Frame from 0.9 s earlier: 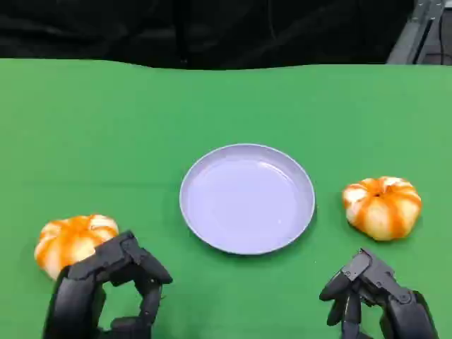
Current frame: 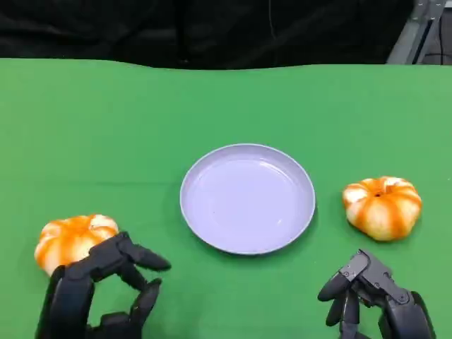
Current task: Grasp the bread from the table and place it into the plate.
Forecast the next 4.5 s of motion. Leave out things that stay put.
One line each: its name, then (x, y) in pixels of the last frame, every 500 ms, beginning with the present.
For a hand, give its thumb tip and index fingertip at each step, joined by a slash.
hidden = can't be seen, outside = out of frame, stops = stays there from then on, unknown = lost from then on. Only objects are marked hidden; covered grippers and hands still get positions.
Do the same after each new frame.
orange striped bread: (76, 246) (76, 246) (76, 246) (84, 236) (130, 207) (194, 190) (240, 195) (250, 215) stops
hand on the left: (158, 280)/(169, 266) (121, 286)/(124, 207) (98, 276)/(102, 224) (98, 263)/(103, 215) (137, 233)/(151, 188) (194, 217)/(216, 173) (240, 213)/(265, 157) (247, 220)/(269, 142) (221, 236)/(225, 152) (155, 263)/(180, 253)
hand on the right: (350, 292)/(319, 298) (347, 293)/(316, 297) (344, 293)/(312, 296) (343, 294)/(310, 296) (341, 294)/(308, 297) (339, 293)/(306, 297) (339, 294)/(305, 297) (339, 295)/(306, 299) (338, 294)/(304, 297) (337, 298)/(304, 302)

